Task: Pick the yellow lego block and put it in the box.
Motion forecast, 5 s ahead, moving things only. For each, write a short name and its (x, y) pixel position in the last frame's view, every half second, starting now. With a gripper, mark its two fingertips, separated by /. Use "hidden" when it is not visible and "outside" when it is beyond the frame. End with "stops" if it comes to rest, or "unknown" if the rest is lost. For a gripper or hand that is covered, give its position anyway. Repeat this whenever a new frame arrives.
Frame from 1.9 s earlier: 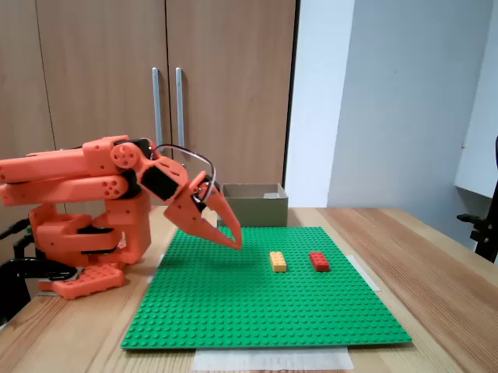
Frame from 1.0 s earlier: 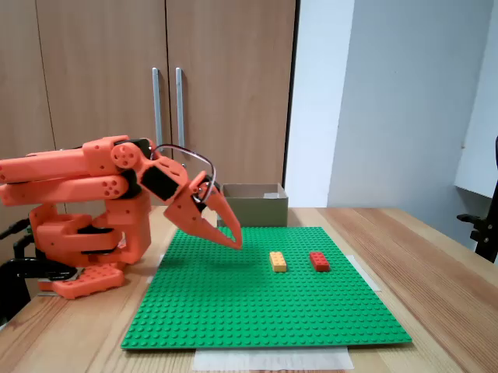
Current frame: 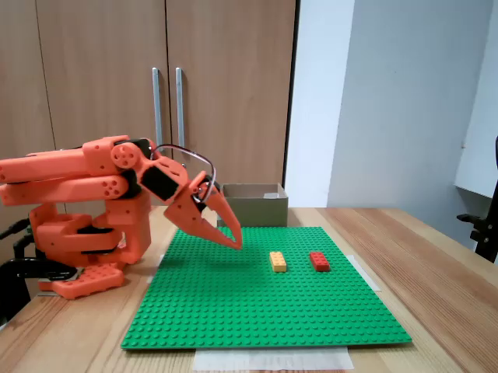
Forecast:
gripper: (236, 258)/(236, 258) (236, 258)/(236, 258) (236, 258)/(236, 258) (238, 258)/(238, 258) (238, 243)/(238, 243) (235, 231)/(235, 231) (235, 231)/(235, 231) (242, 233)/(254, 232) (248, 244)/(274, 242) (260, 256)/(288, 255) (268, 260)/(295, 257)

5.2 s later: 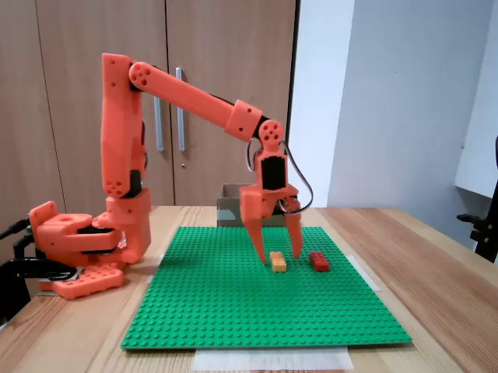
yellow lego block: (278, 262) (278, 262) (278, 262) (275, 260) (273, 258) (270, 244) (265, 213) (260, 181) (251, 165) (252, 170) (254, 187)
gripper: (267, 263)/(293, 261) (266, 266)/(290, 264) (269, 266)/(286, 264) (270, 266)/(282, 264) (268, 266)/(277, 264) (268, 252)/(277, 250) (267, 220)/(275, 217) (257, 184)/(264, 181) (242, 168)/(247, 164) (246, 173)/(251, 170) (250, 195)/(255, 192)

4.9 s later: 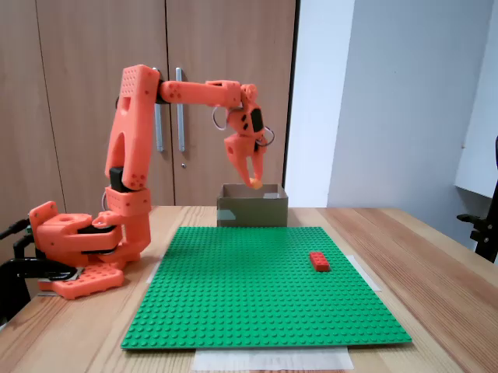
yellow lego block: (255, 183) (252, 200) hidden hidden hidden hidden hidden hidden hidden hidden hidden
gripper: (250, 188)/(255, 186) (247, 206)/(252, 204) (247, 212)/(252, 210) (247, 214)/(255, 210) (255, 194)/(264, 188) (260, 145)/(260, 145) (286, 139)/(286, 138) (286, 177)/(286, 177) (248, 230)/(248, 230) (234, 253)/(235, 253) (229, 262)/(229, 262)

